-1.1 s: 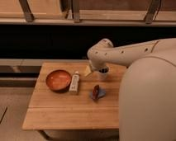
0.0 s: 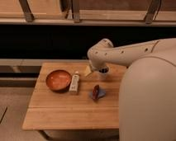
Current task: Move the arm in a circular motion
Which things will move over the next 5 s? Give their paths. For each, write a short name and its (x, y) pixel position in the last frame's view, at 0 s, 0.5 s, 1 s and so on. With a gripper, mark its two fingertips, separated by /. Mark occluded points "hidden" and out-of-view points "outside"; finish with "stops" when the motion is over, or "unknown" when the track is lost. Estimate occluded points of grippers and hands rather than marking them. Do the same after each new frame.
robot's right gripper: (86, 75)/(102, 67) (86, 75)/(102, 67) (87, 74)/(103, 66) (92, 62)/(106, 53) (73, 60)/(82, 49) (61, 75)/(66, 64) (69, 86)/(74, 73) (87, 78)/(98, 65) (93, 67)/(106, 55) (75, 74)/(84, 61) (71, 86)/(80, 71)

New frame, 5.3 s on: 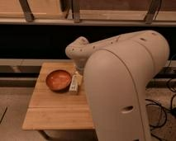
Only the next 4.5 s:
robot's right gripper: (80, 84)/(90, 71) (93, 71)/(105, 58) (78, 62)/(87, 50) (63, 73)/(70, 60) (70, 85)/(77, 70) (95, 81)/(106, 67) (103, 69)/(115, 55) (80, 71)/(87, 56) (74, 84)/(77, 68) (88, 84)/(95, 67)

